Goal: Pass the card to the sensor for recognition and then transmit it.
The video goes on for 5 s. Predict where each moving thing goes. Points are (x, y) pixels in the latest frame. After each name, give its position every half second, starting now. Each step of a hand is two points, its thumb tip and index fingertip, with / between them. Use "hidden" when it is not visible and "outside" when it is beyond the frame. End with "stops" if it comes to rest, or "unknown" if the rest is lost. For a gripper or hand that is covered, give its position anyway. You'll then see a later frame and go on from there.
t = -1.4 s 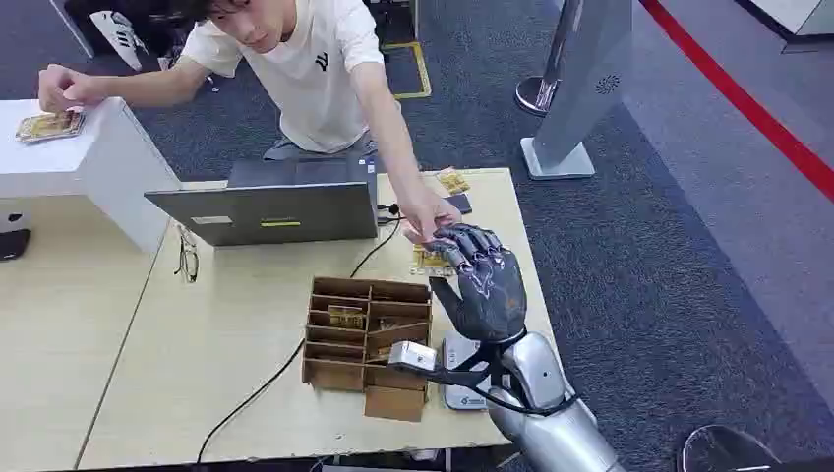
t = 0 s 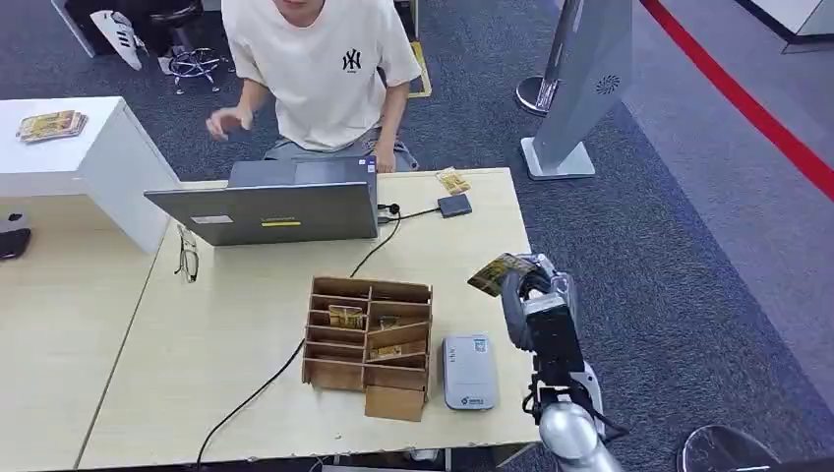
yellow printed card: (499, 274) (488, 302) (478, 330) (469, 352) stops
five-fingered robot hand: (512, 275)/(512, 262) (499, 300)/(500, 286) (485, 324)/(487, 311) (474, 345)/(477, 330) (475, 348)/(477, 332) (475, 352)/(478, 335) stops
human hand on the left: (246, 126)/(223, 140) (258, 138)/(238, 148) (270, 149)/(253, 156) (280, 158)/(264, 163) (279, 157)/(264, 162) (278, 157)/(264, 162) (277, 156)/(263, 162) (276, 155)/(261, 162) (274, 156)/(257, 162) stops
human hand on the right: (378, 168)/(387, 173) (362, 130)/(363, 139) (346, 92)/(340, 105) (334, 62)/(321, 79) (334, 63)/(321, 82) (335, 65)/(322, 85) (333, 68)/(321, 88) (325, 73)/(315, 89) (352, 120)/(351, 131) (379, 167)/(386, 173) (379, 167)/(386, 173)

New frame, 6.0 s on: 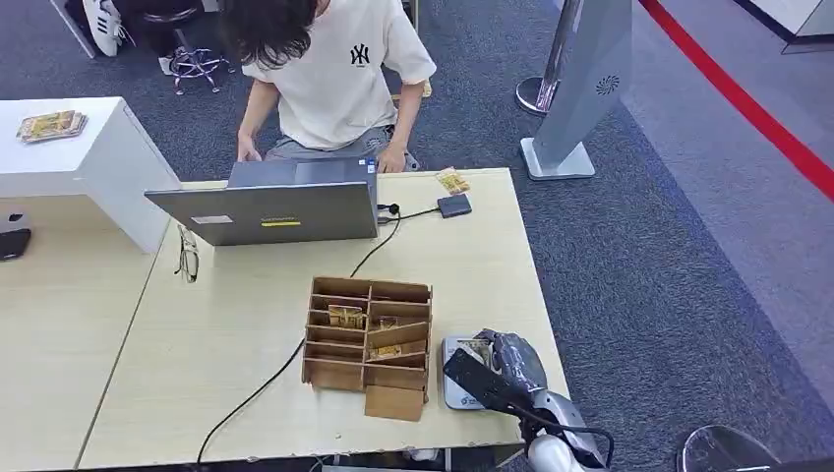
yellow printed card: (474, 353) (474, 353) (474, 353) (474, 353) (474, 353) (474, 353) (474, 353) (474, 353) (478, 350) (487, 334) (487, 303)
five-fingered robot hand: (476, 357)/(477, 338) (476, 357)/(477, 338) (476, 357)/(477, 338) (476, 357)/(477, 338) (476, 357)/(477, 338) (476, 357)/(477, 338) (476, 357)/(477, 338) (476, 357)/(477, 338) (480, 352)/(482, 334) (490, 333)/(492, 316) (497, 301)/(497, 285)
human hand on the left: (259, 159)/(248, 164) (187, 130)/(174, 137) (115, 100)/(100, 109) (77, 96)/(60, 111) (79, 101)/(61, 115) (79, 103)/(62, 116) (79, 104)/(62, 116) stops
human hand on the right: (379, 167)/(386, 173) (379, 167)/(386, 173) (379, 167)/(386, 173) (379, 167)/(386, 173) (375, 163)/(382, 172) (369, 157)/(380, 167) (363, 150)/(380, 160) (369, 157)/(388, 169) (403, 175)/(416, 192) (422, 189)/(428, 204) (419, 205)/(424, 216)

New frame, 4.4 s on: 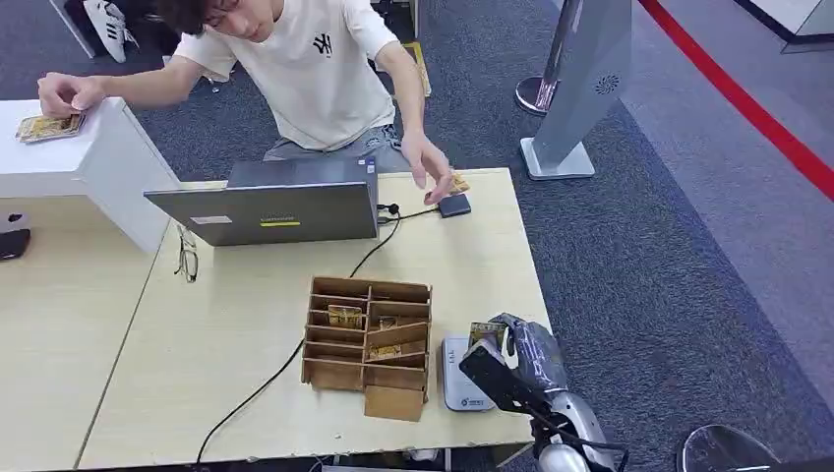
yellow printed card: (487, 340) (487, 310) (460, 275) (421, 239) (406, 224) (409, 220) (408, 190) (402, 144) (427, 172) (381, 171) (302, 155)
five-fingered robot hand: (489, 339)/(491, 322) (495, 307)/(496, 291) (469, 273)/(467, 256) (428, 236)/(427, 218) (412, 223)/(412, 203) (407, 231)/(409, 198) (398, 250)/(413, 185) (387, 271)/(415, 191) (366, 304)/(369, 257) (345, 379)/(334, 332) (364, 436)/(332, 345)
human hand on the left: (74, 103)/(59, 116) (72, 104)/(58, 115) (71, 104)/(57, 115) (70, 104)/(57, 115) (68, 103)/(57, 115) (68, 103)/(56, 115) (68, 103)/(56, 115) (68, 103)/(56, 115) (76, 86)/(62, 91) (151, 74)/(135, 68) (256, 159)/(244, 163)
human hand on the right: (422, 185)/(429, 202) (419, 202)/(425, 213) (418, 207)/(421, 220) (405, 208)/(413, 219) (398, 209)/(410, 219) (401, 210)/(413, 222) (405, 185)/(413, 197) (410, 137)/(414, 148) (430, 163)/(435, 172) (387, 161)/(391, 170) (310, 153)/(312, 159)

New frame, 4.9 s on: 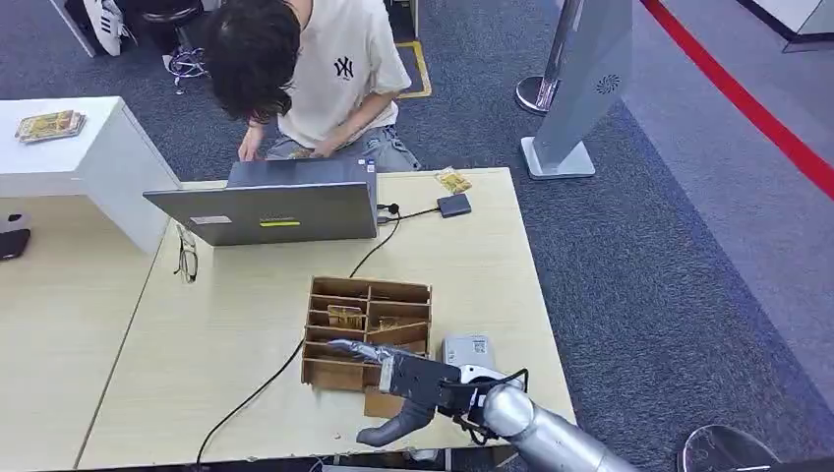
yellow printed card: (302, 155) hidden hidden (339, 147) (370, 147) (412, 151) (421, 171) (421, 169) (421, 167) (409, 169) (418, 176)
five-fingered robot hand: (360, 437)/(328, 344) (379, 435)/(345, 350) (389, 433)/(356, 366) (392, 432)/(362, 389) (397, 419)/(387, 412) (394, 409)/(390, 403) (396, 394)/(393, 385) (397, 403)/(383, 365) (397, 411)/(373, 346) (392, 415)/(352, 331) (360, 353)/(348, 331)
human hand on the left: (255, 159)/(244, 163) (257, 159)/(246, 163) (267, 141)/(252, 142) (281, 111)/(262, 108) (281, 78)/(267, 74) (278, 63)/(262, 52) (275, 49)/(260, 44) (272, 44)/(252, 33) (270, 39)/(244, 22) stops
human hand on the right: (311, 153)/(313, 159) (306, 155)/(311, 161) (320, 153)/(326, 159) (347, 146)/(353, 154) (379, 141)/(386, 147) (413, 141)/(421, 147) (422, 158)/(430, 164) (420, 158)/(429, 164) (418, 158)/(427, 164) (410, 159)/(418, 168) (414, 164)/(424, 171)

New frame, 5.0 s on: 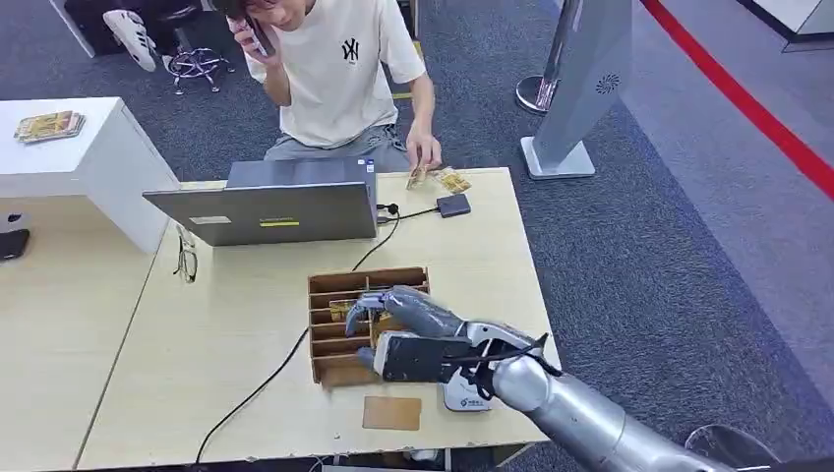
yellow printed card: (418, 176) (421, 157) (427, 149) (440, 157) (444, 162) (446, 161) (462, 162) (464, 164) (462, 164) (459, 164) (474, 147)
yellow printed card: (452, 181) (452, 181) (452, 181) (452, 181) (453, 182) (464, 183) (480, 183) stops
five-fingered robot hand: (360, 353)/(348, 331) (334, 340)/(322, 314) (320, 328)/(308, 302) (327, 316)/(320, 298) (341, 307)/(335, 290) (348, 306)/(337, 280) (345, 306)/(334, 281) (341, 303)/(330, 276) (338, 301)/(325, 271) (339, 308)/(325, 276) (341, 316)/(331, 288)
human hand on the left: (271, 36)/(246, 23) (270, 39)/(246, 27) (270, 40)/(246, 29) (271, 40)/(248, 29) (275, 39)/(253, 29) (276, 38)/(254, 27) (277, 27)/(256, 15) (281, 14)/(263, 2) (288, 13)/(273, 2) (293, 20)/(276, 7) (292, 27)/(271, 14)
human hand on the right: (414, 164)/(424, 171) (419, 146)/(424, 153) (432, 139)/(436, 145) (450, 149)/(456, 155) (451, 156)/(459, 167) (452, 156)/(461, 173) (464, 159)/(475, 176) (469, 160)/(476, 179) (471, 160)/(476, 180) (469, 160)/(476, 179) (485, 142)/(489, 164)

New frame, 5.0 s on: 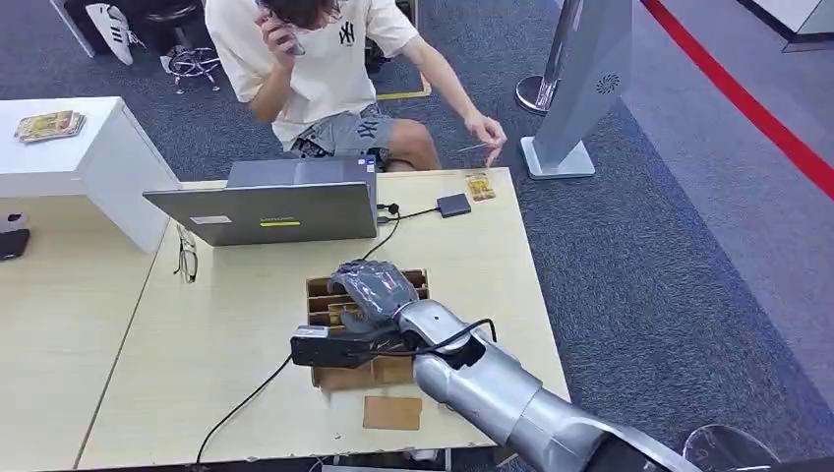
yellow printed card: (474, 147) (425, 148) (401, 154) (409, 163) hidden hidden hidden hidden (426, 163) (428, 179) (429, 189)
five-fingered robot hand: (341, 316)/(331, 288) (341, 318)/(329, 293) (339, 323)/(325, 299) (334, 324)/(321, 306) (330, 318)/(323, 310) (330, 317)/(325, 309) (334, 300)/(328, 294) (341, 280)/(334, 275) (342, 307)/(330, 290) (344, 319)/(327, 291) (348, 312)/(330, 281)
human hand on the left: (292, 27)/(271, 14) (300, 39)/(282, 24) (303, 45)/(286, 28) (300, 43)/(280, 26) (302, 42)/(284, 26) (306, 40)/(290, 24) (306, 39)/(290, 23) (306, 38)/(289, 23) (298, 32)/(279, 18) (286, 22)/(265, 8) (285, 19)/(265, 5)
human hand on the right: (485, 142)/(489, 164) (428, 139)/(433, 150) (398, 145)/(405, 149) (404, 159)/(413, 164) (405, 162)/(414, 170) (404, 165)/(413, 171) (402, 167)/(413, 172) (405, 166)/(415, 171) (417, 159)/(425, 165) (426, 157)/(439, 164) (398, 110)/(410, 112)

